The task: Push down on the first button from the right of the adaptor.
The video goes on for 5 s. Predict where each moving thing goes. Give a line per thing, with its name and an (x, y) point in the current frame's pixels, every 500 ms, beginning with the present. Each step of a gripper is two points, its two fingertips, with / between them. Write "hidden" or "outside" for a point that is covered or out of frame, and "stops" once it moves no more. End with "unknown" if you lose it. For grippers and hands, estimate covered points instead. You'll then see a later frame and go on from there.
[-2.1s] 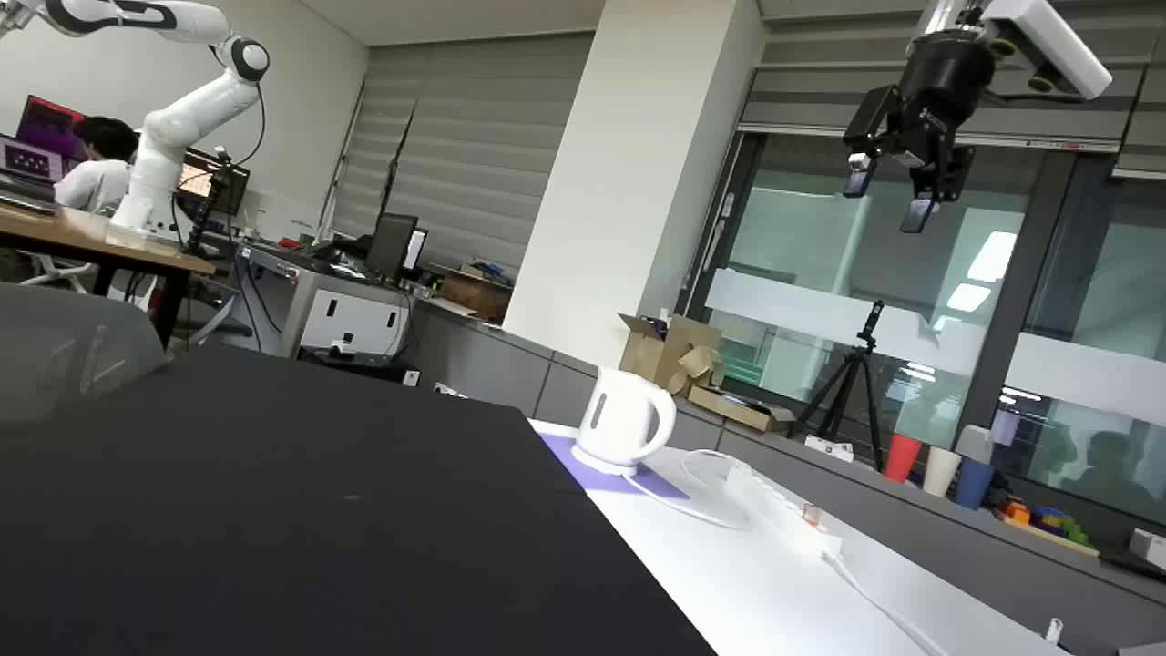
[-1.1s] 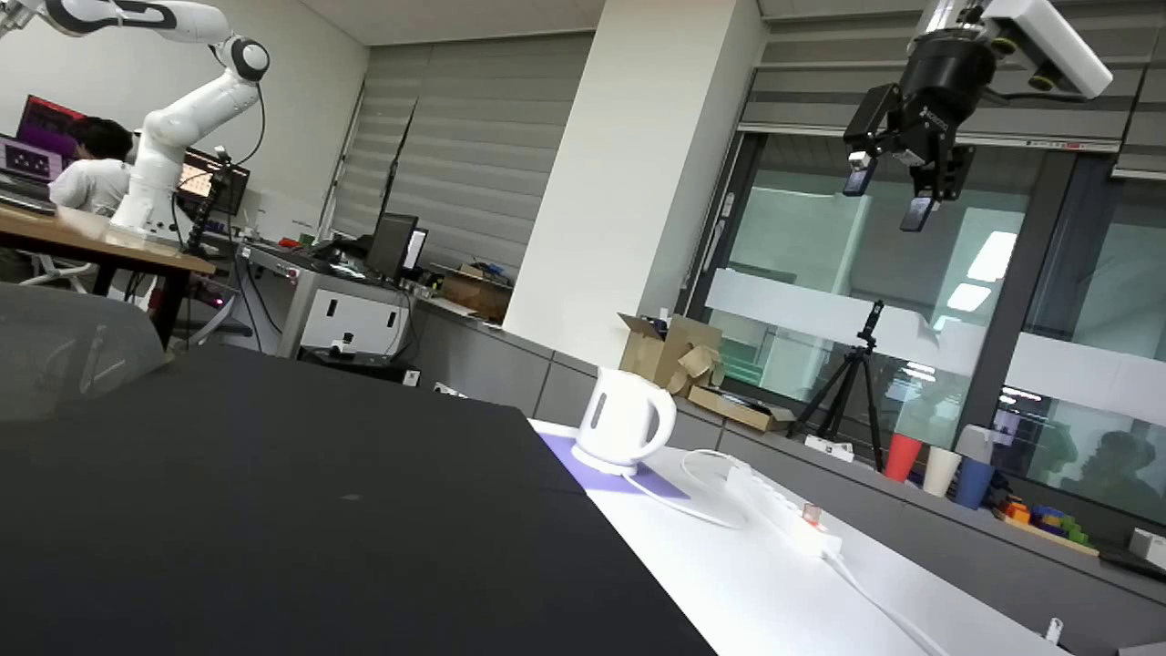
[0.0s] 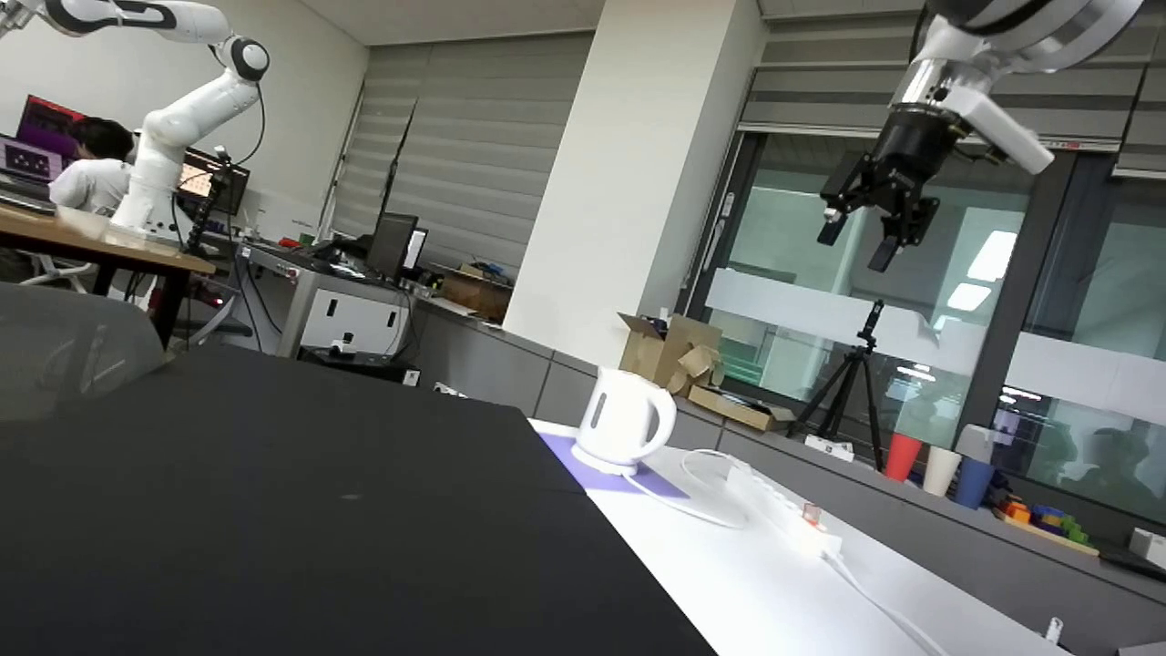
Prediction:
gripper: (872, 269)/(827, 246) (841, 338)/(820, 332) (835, 381)/(835, 381) (870, 405)/(869, 405) (872, 406)/(872, 406) (869, 434)/(869, 434) (850, 484)/(850, 484) (836, 503)/(836, 503) (837, 509)/(836, 509) (835, 515)/(834, 515) (823, 526)/(823, 526)

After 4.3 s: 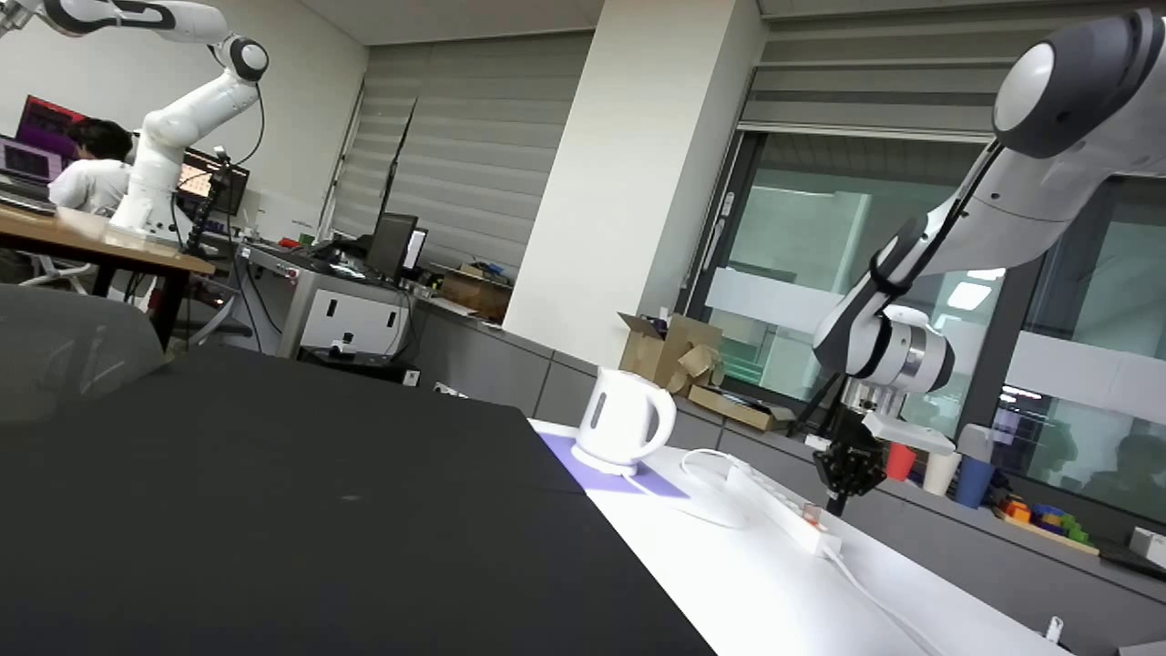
gripper: (836, 511)/(835, 511) (828, 524)/(827, 523) (820, 526)/(820, 526) (821, 522)/(821, 522) (822, 525)/(822, 525) (819, 525)/(819, 525) (815, 524)/(815, 524) (810, 519)/(809, 519) (805, 516)/(805, 516) (800, 498)/(800, 498) (799, 468)/(799, 469)

